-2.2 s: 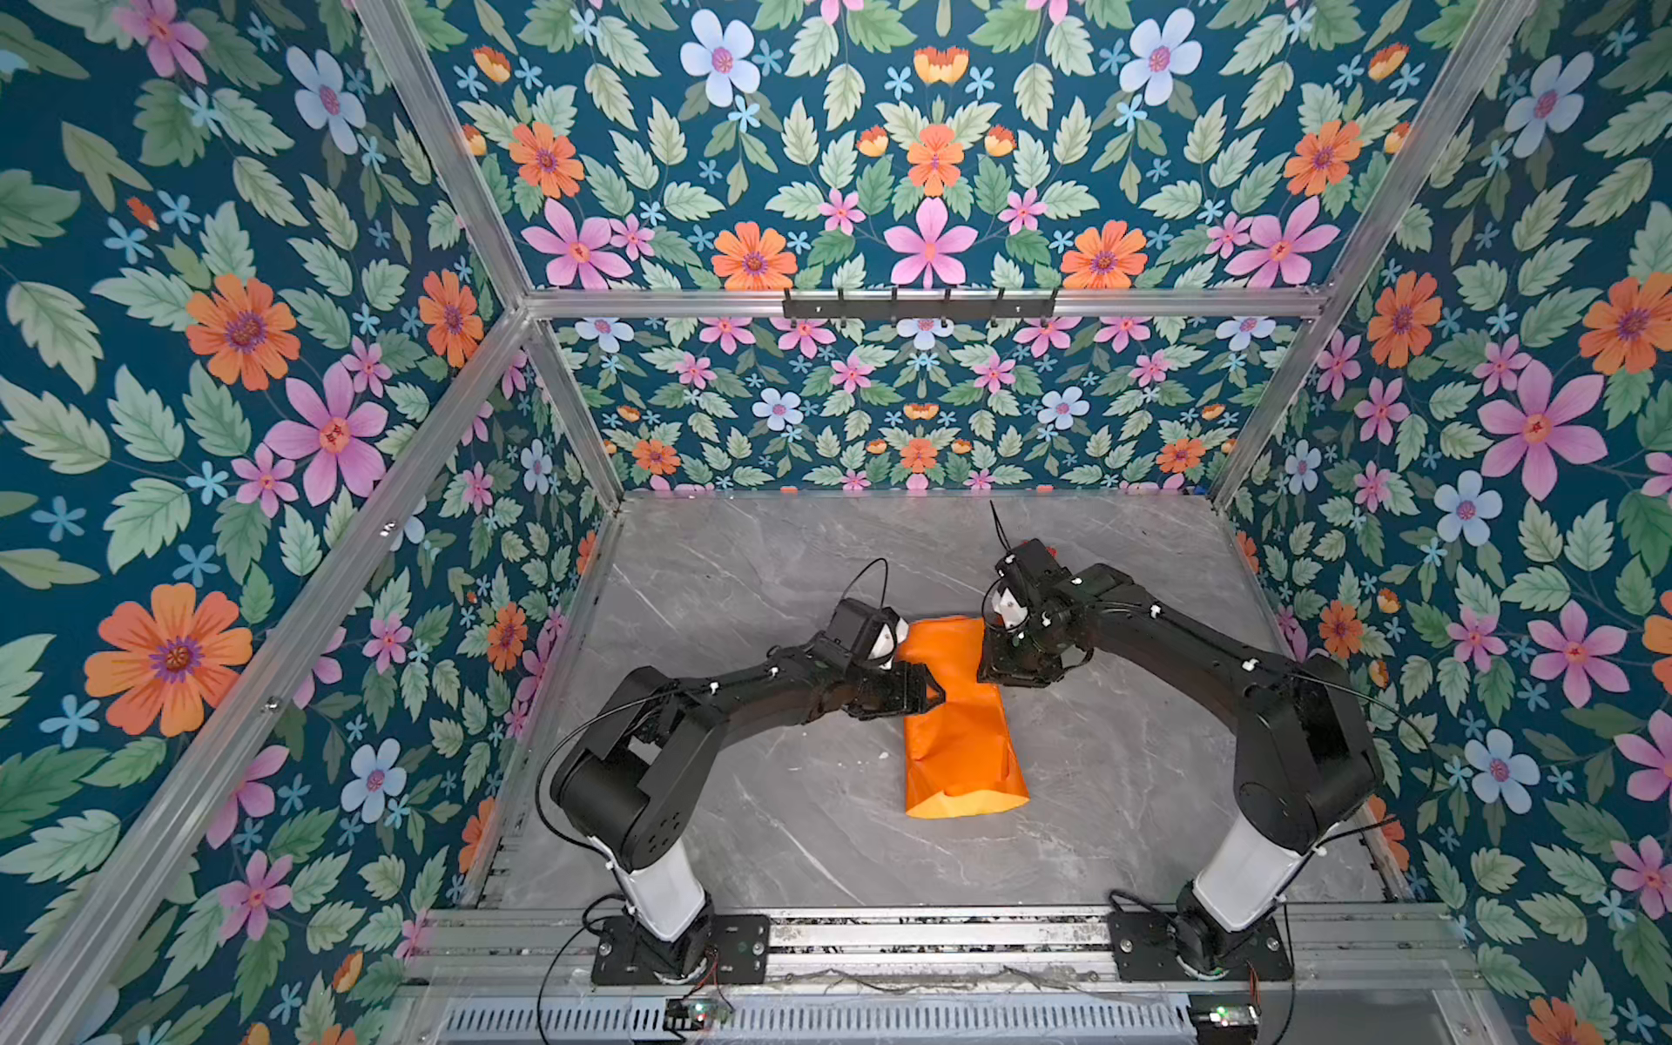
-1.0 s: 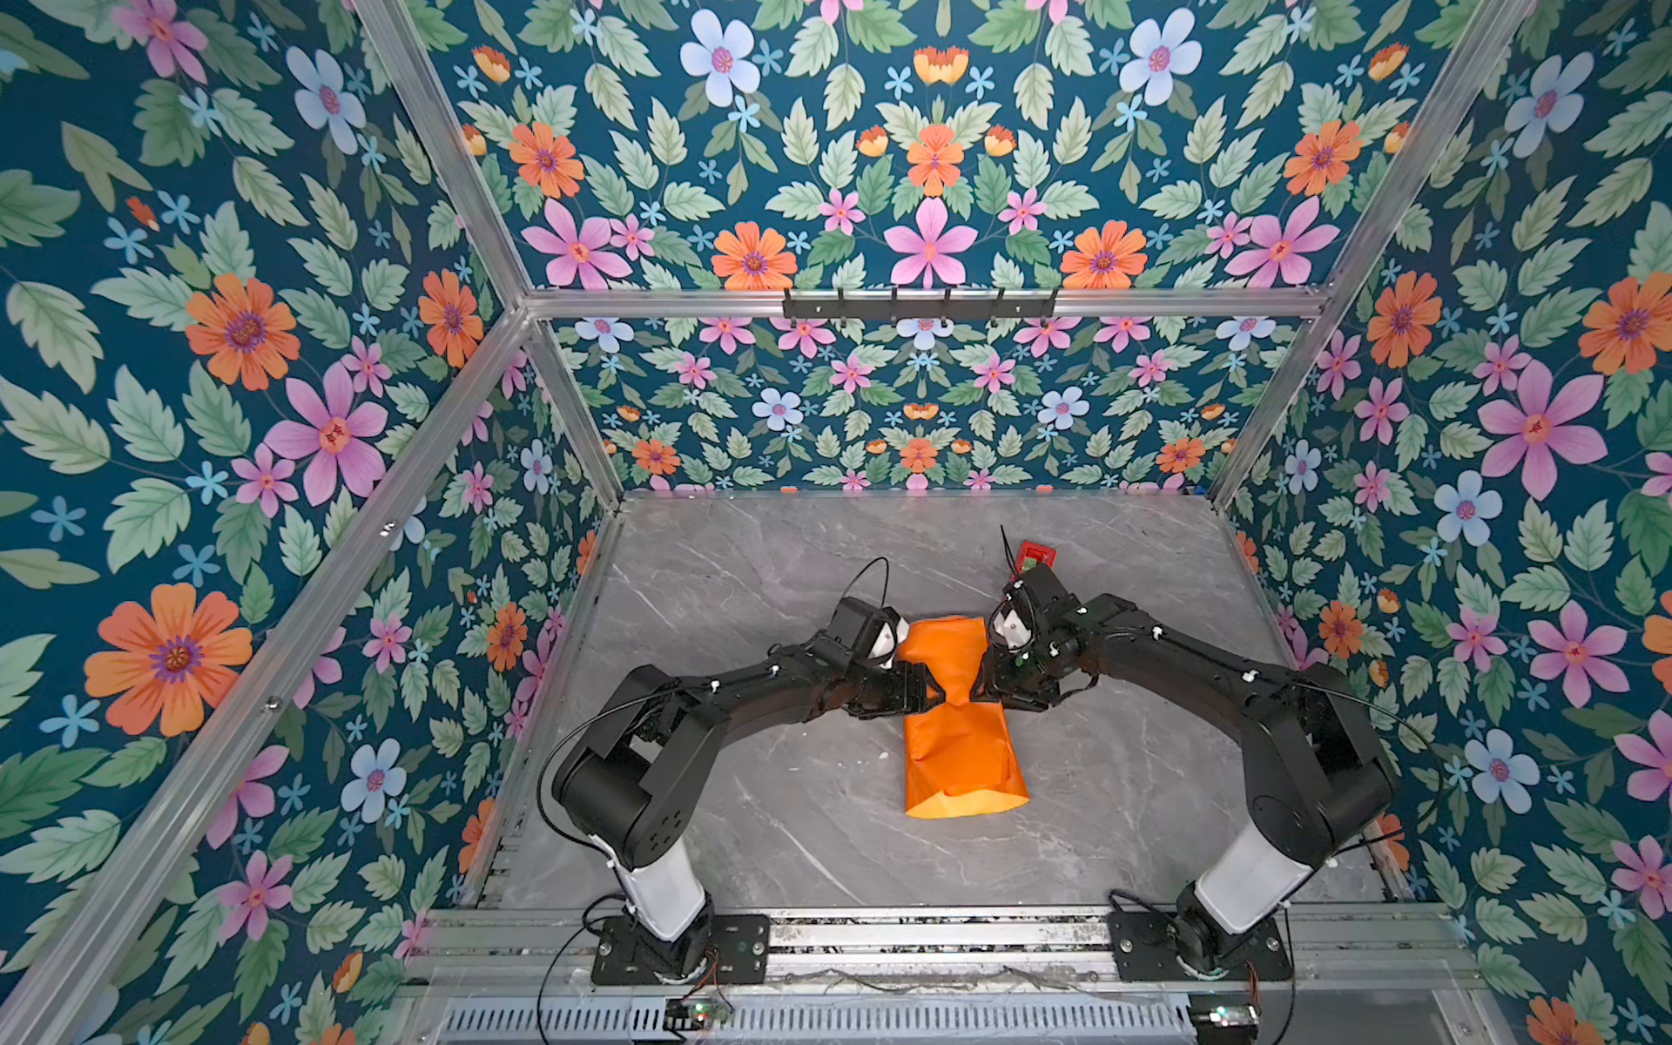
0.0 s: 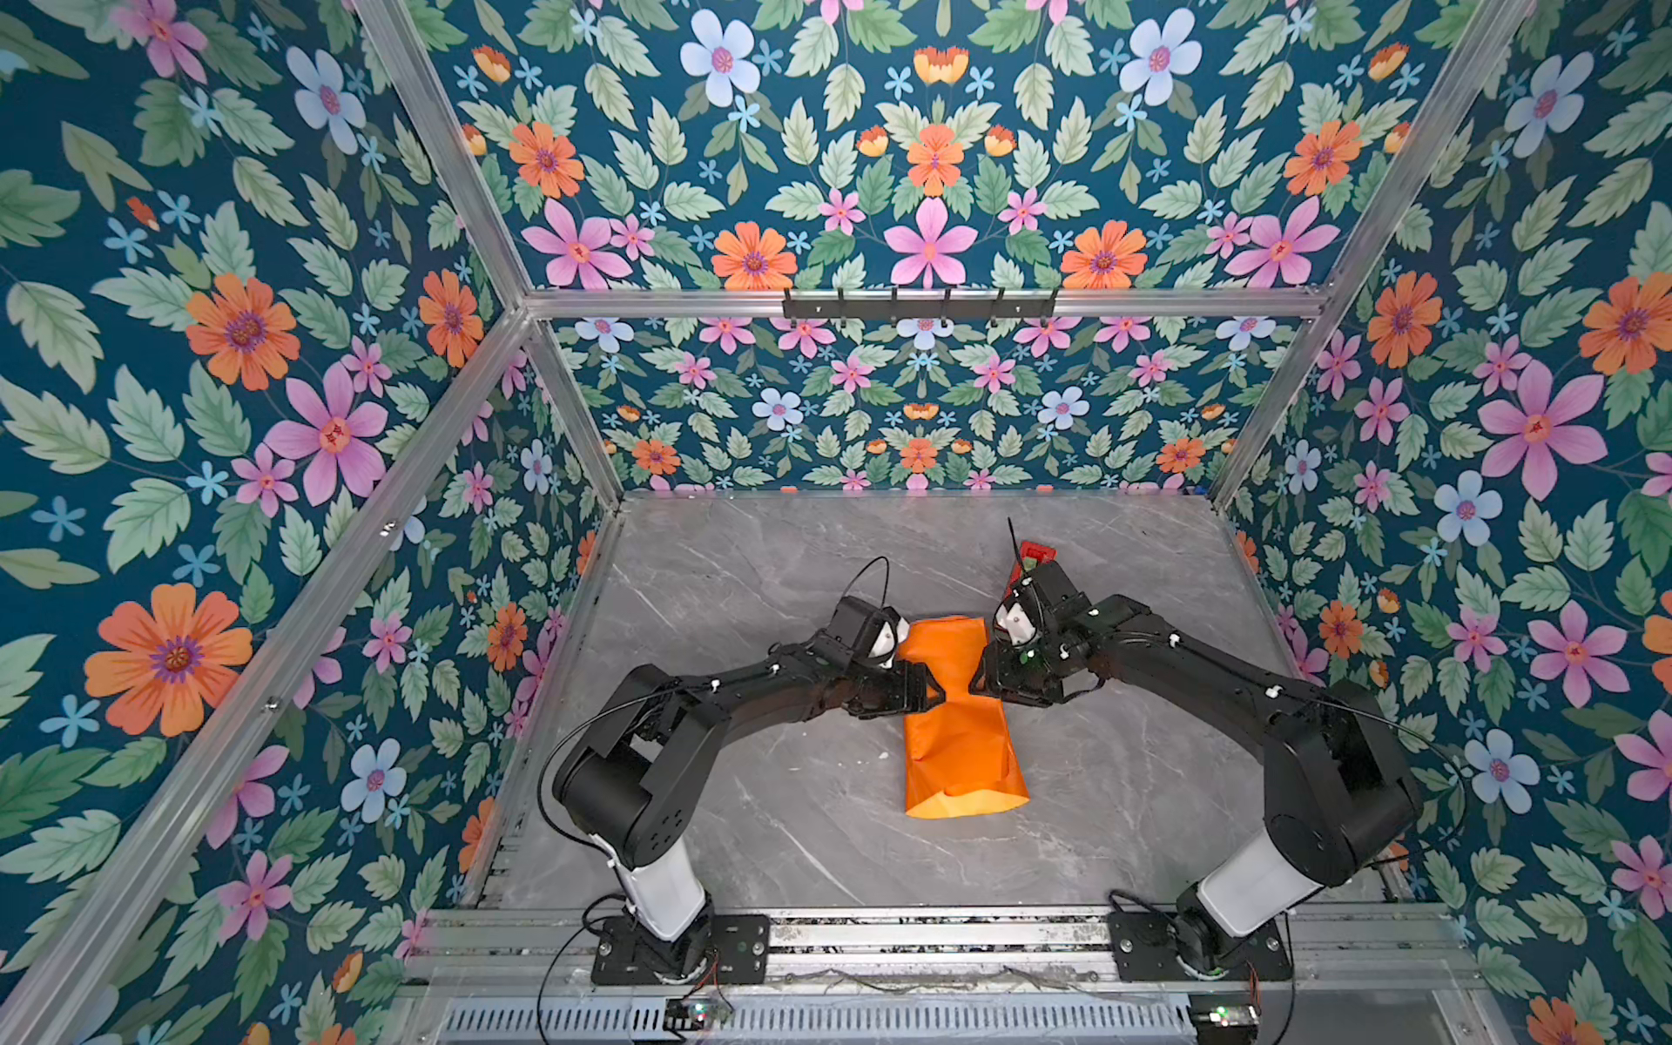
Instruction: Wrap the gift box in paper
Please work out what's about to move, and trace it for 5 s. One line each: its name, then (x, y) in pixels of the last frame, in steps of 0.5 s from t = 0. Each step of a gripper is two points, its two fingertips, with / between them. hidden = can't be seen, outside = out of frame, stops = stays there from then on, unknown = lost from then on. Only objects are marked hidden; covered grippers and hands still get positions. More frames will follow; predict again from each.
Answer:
gift box in orange wrapping paper: (959, 716) (959, 716) (960, 711) (955, 704) (945, 698) (935, 691) (931, 688) (929, 686) (926, 679) stops
robot's left gripper: (903, 707)/(941, 702) (903, 706)/(942, 701) (903, 704)/(943, 699) (895, 672)/(944, 666) (873, 706)/(921, 701) (878, 725)/(923, 725) (878, 737)/(919, 739) (885, 734)/(909, 736) (892, 730)/(897, 730) stops
robot's right gripper: (970, 690)/(999, 697) (968, 699)/(998, 708) (970, 687)/(1001, 696) (987, 696)/(1029, 702) (959, 691)/(995, 696) (956, 698)/(997, 697) (959, 727)/(986, 724) (969, 728)/(986, 724) stops

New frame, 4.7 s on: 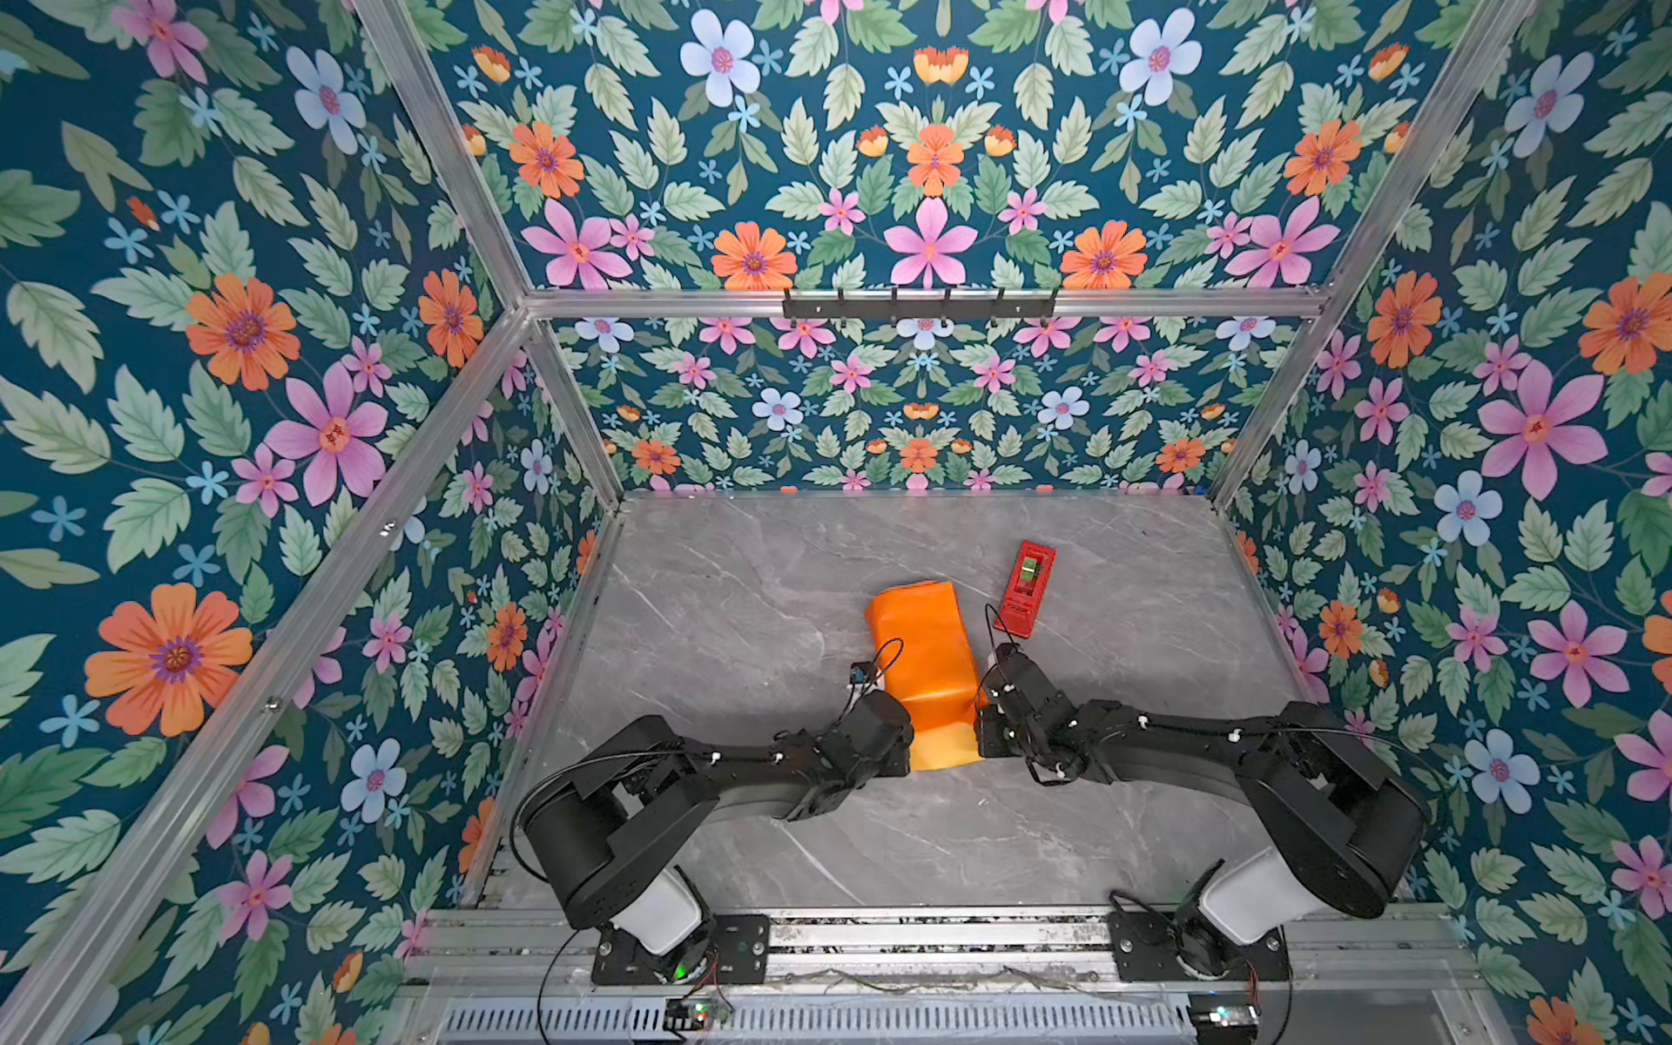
robot's left gripper: (890, 739)/(899, 738) (900, 735)/(901, 735) (866, 729)/(910, 732) (912, 660)/(949, 701) (924, 666)/(941, 710) stops
robot's right gripper: (976, 727)/(990, 727) (979, 723)/(980, 723) (978, 734)/(999, 733) (981, 738)/(1006, 738) (988, 738)/(1013, 739) (1000, 704)/(1011, 706) (993, 707)/(1001, 708) stops

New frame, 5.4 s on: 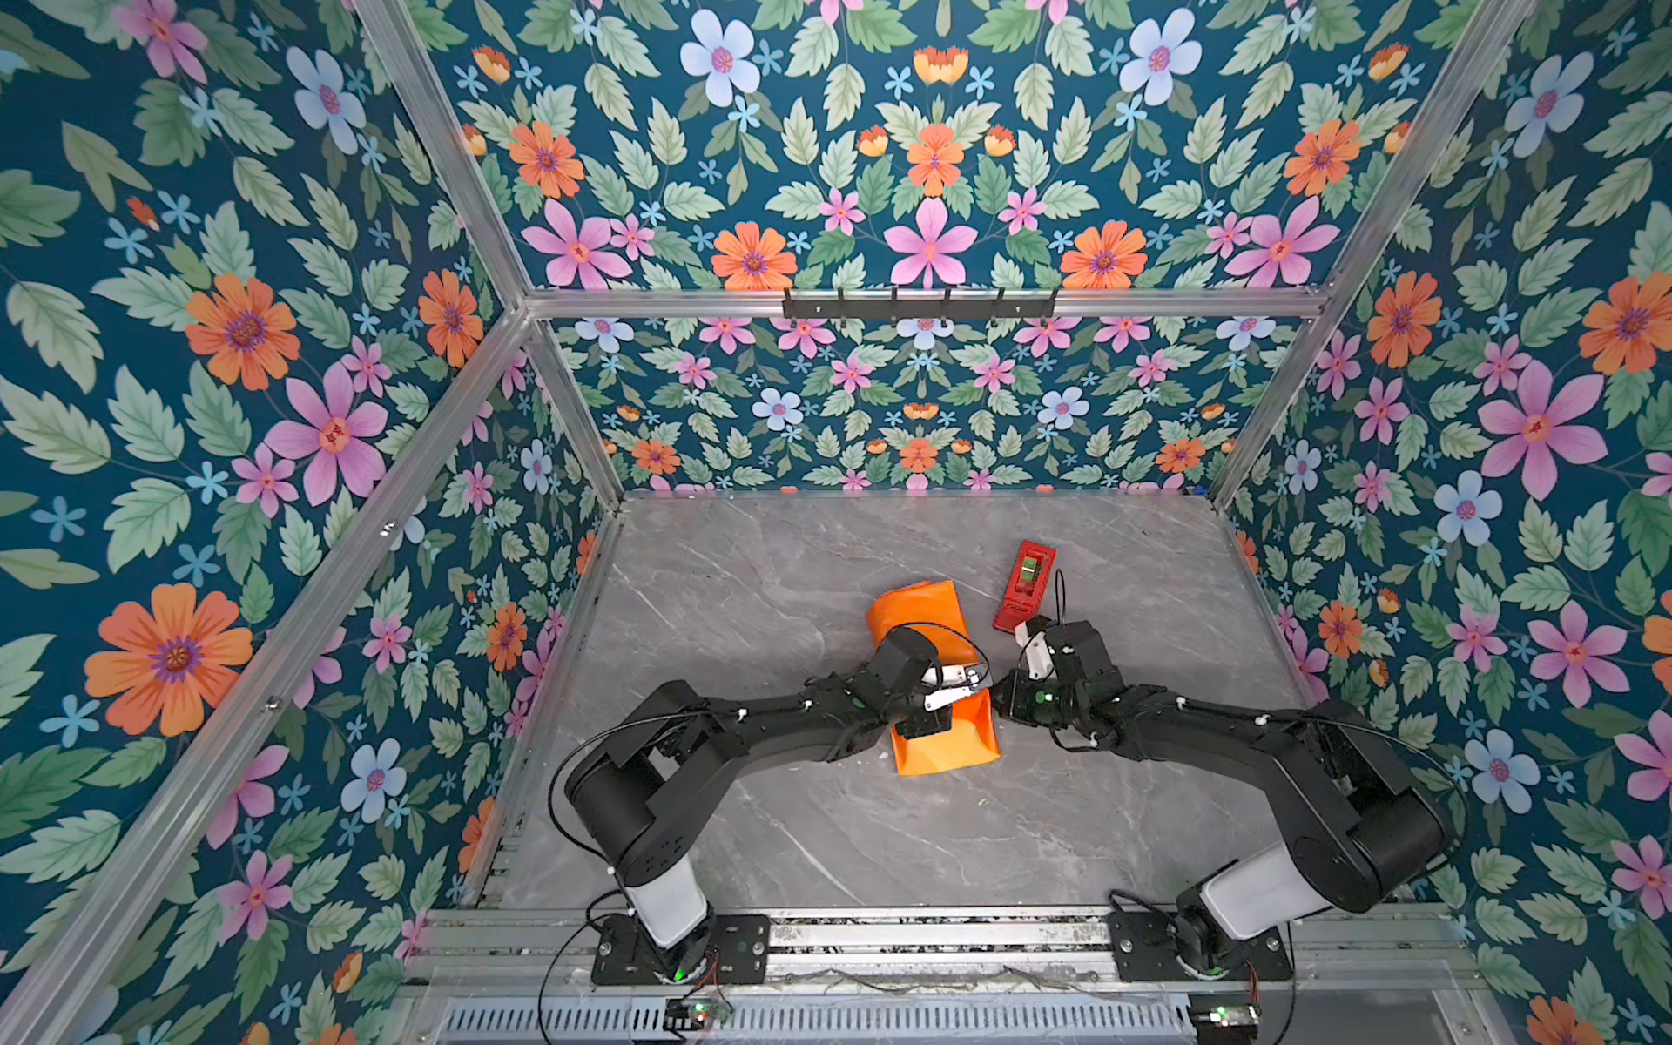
robot's right gripper: (984, 696)/(986, 696) (985, 698)/(987, 698) (981, 696)/(982, 696) (976, 703)/(976, 704) (971, 702)/(972, 702) (963, 706)/(964, 706) (963, 715)/(964, 715) (963, 714)/(964, 714) (963, 712)/(963, 712) (959, 722)/(960, 722) (953, 740)/(954, 740)

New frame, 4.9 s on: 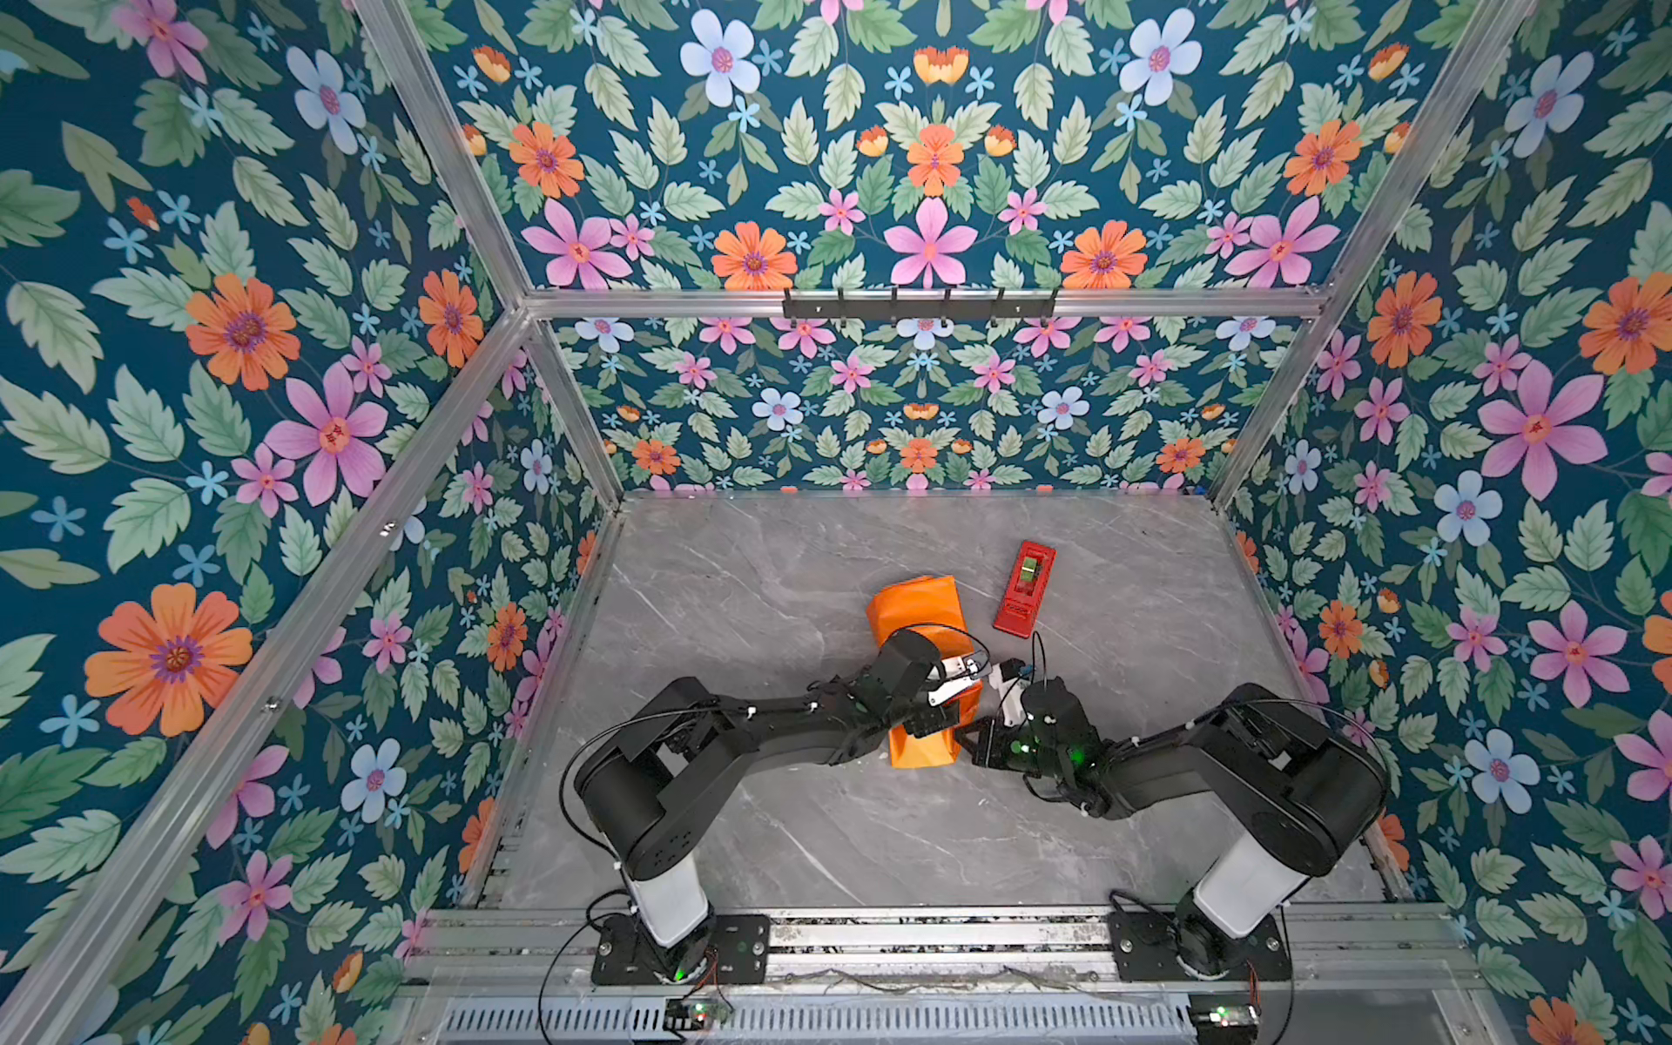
robot's left gripper: (930, 653)/(951, 701) (929, 653)/(949, 701) (928, 653)/(948, 701) (927, 652)/(947, 700) (925, 654)/(948, 702) (926, 653)/(948, 701) (927, 651)/(949, 700) (924, 649)/(950, 699) (919, 635)/(956, 684) (864, 647)/(905, 649) (878, 647)/(917, 648)
robot's right gripper: (956, 736)/(957, 736) (951, 727)/(951, 727) (959, 725)/(960, 725) (954, 752)/(954, 752) (953, 733)/(953, 733) (946, 730)/(947, 730) (944, 725)/(945, 726) (978, 715)/(978, 715) (983, 659)/(993, 663) (958, 651)/(975, 660) (961, 687)/(976, 694)

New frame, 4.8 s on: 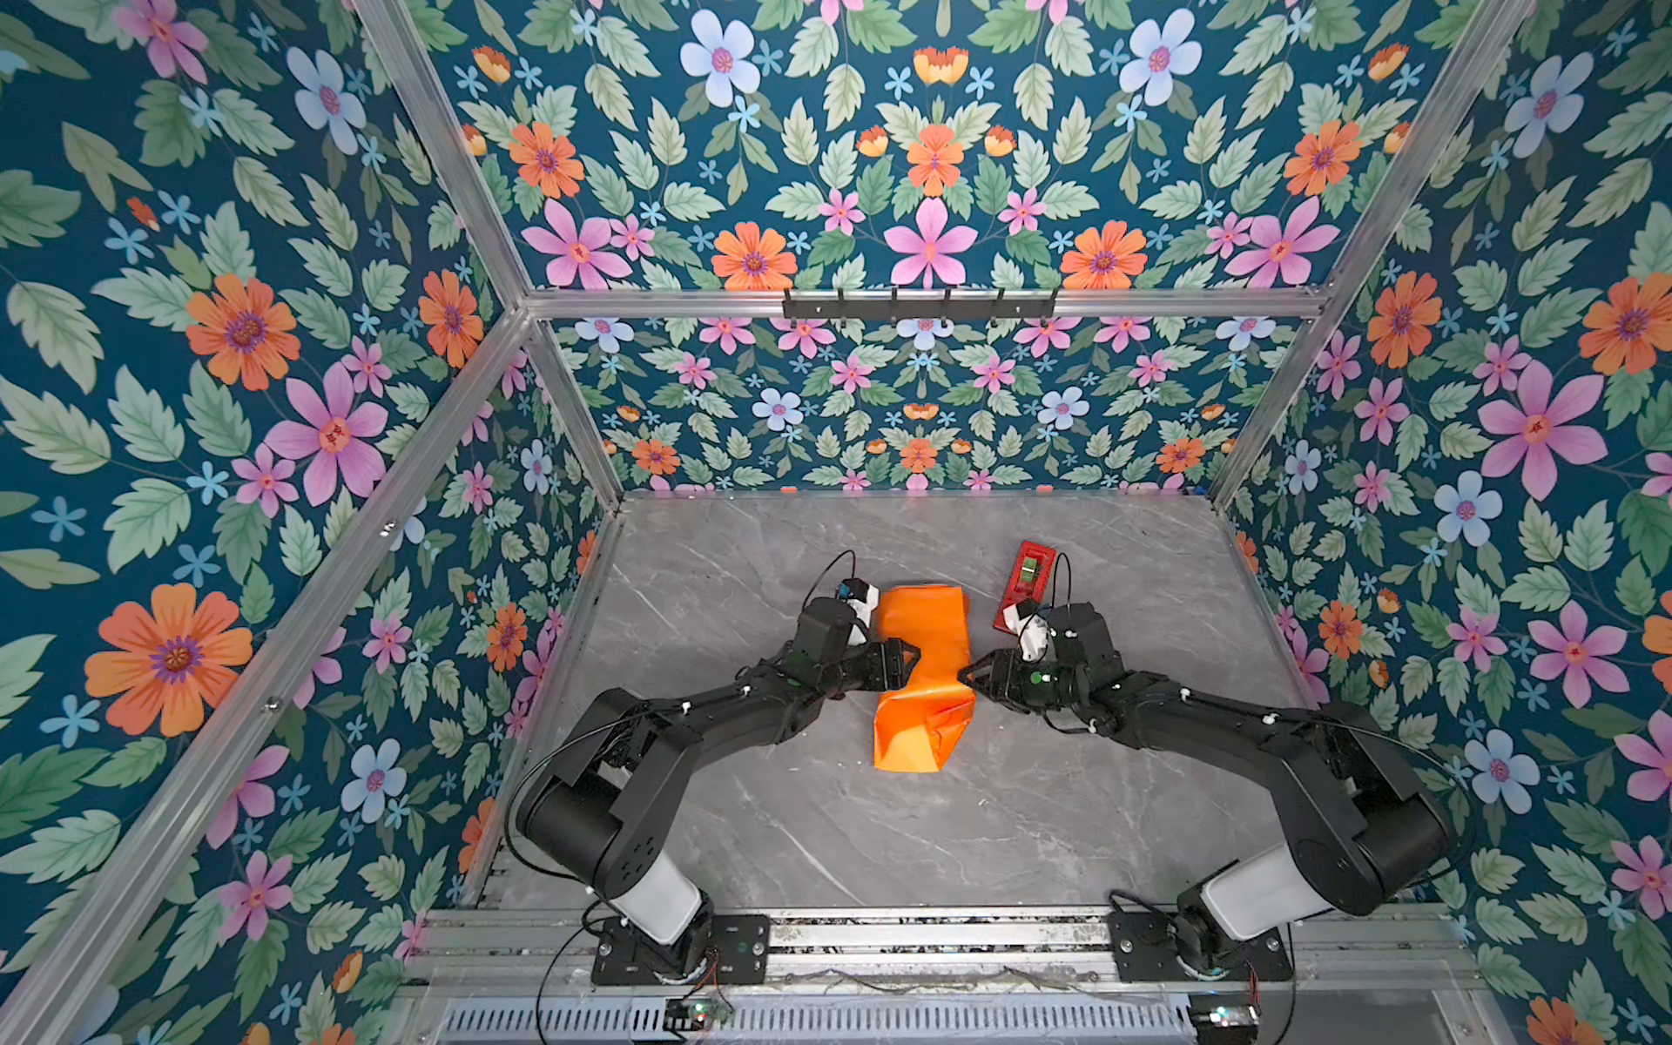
robot's left gripper: (882, 651)/(919, 652) (819, 665)/(859, 663) (827, 717)/(845, 716) (866, 710)/(877, 711) (875, 718)/(886, 720) (887, 715)/(899, 717) (895, 719)/(911, 720) (900, 717)/(918, 719) (918, 725)/(929, 728) (905, 724)/(924, 729) (907, 731)/(916, 733)
robot's right gripper: (959, 674)/(974, 682) (967, 660)/(988, 663) (919, 669)/(931, 666) stops

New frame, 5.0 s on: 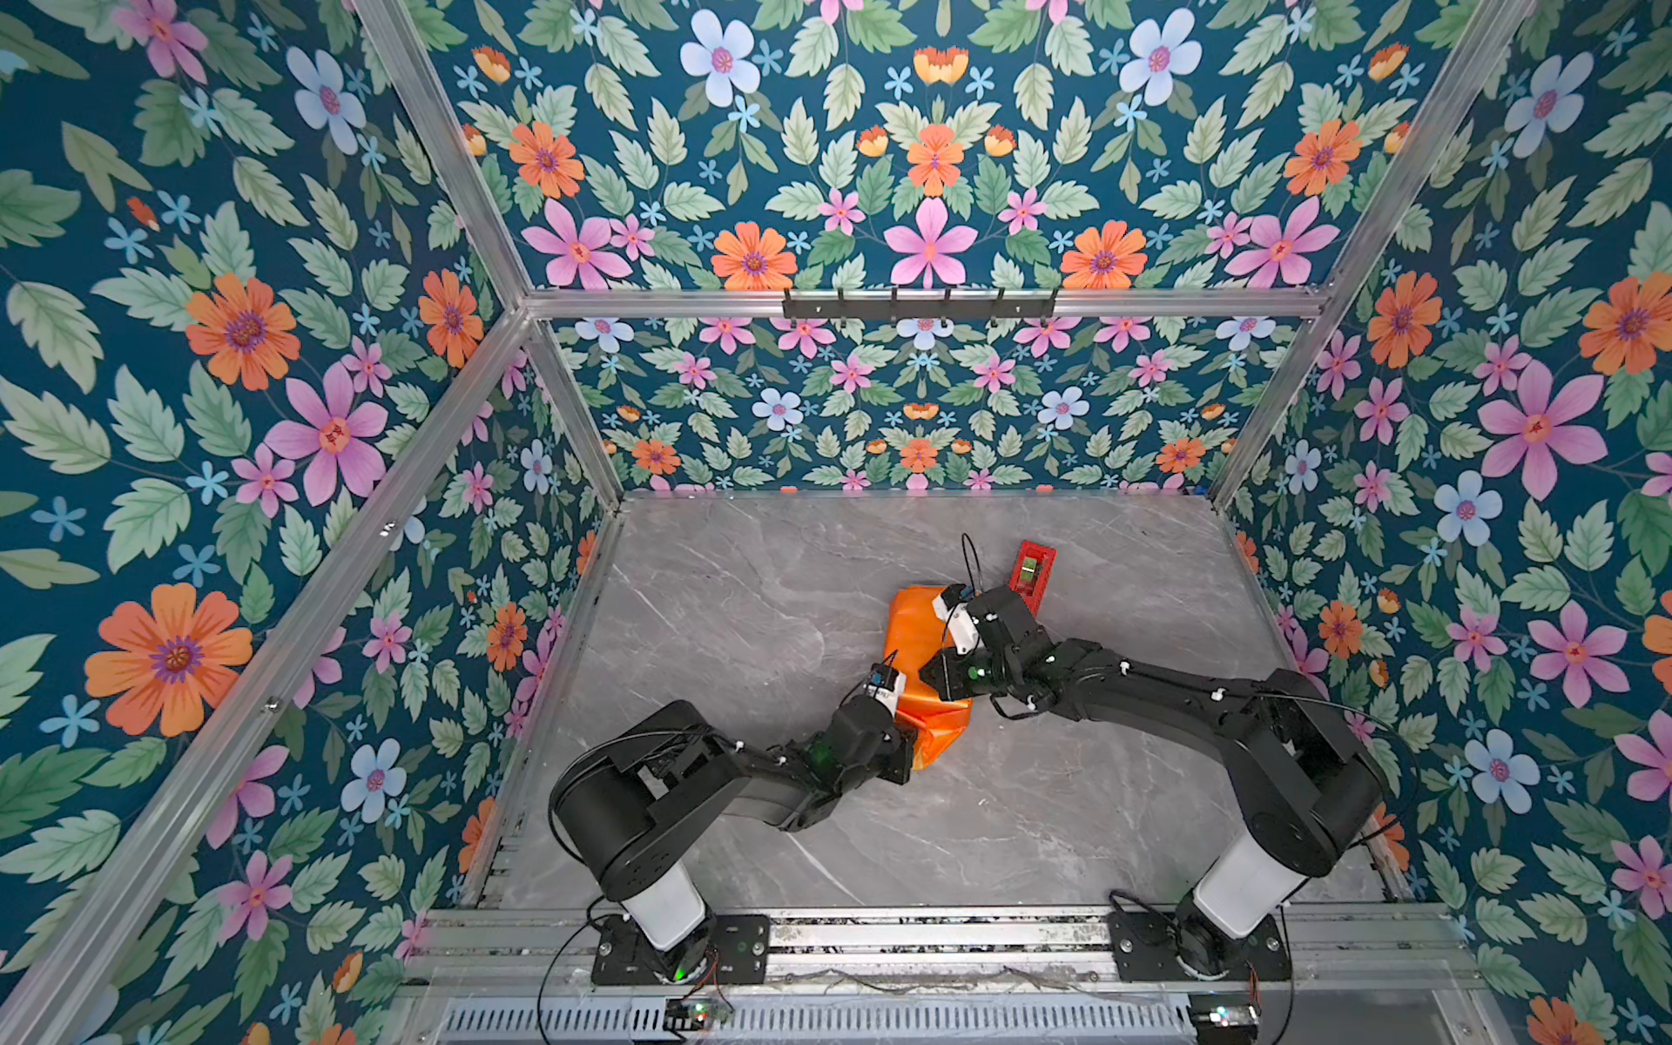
robot's left gripper: (907, 731)/(916, 733) (912, 743)/(917, 744) (917, 754)/(932, 760) (832, 673)/(867, 670) (893, 692)/(923, 688) (872, 712)/(908, 714) (874, 725)/(910, 742) (896, 741)/(923, 764) (922, 753)/(940, 786) (935, 751)/(943, 787) (948, 755)/(950, 772)
robot's right gripper: (921, 677)/(927, 676) (921, 677)/(927, 676) (921, 673)/(929, 672) (962, 698)/(983, 695) (992, 709)/(1017, 715) (985, 769)/(1002, 778) (964, 763)/(977, 774) (961, 757)/(966, 762) (970, 756)/(971, 757) (977, 751)/(978, 752) (995, 752)/(995, 752)

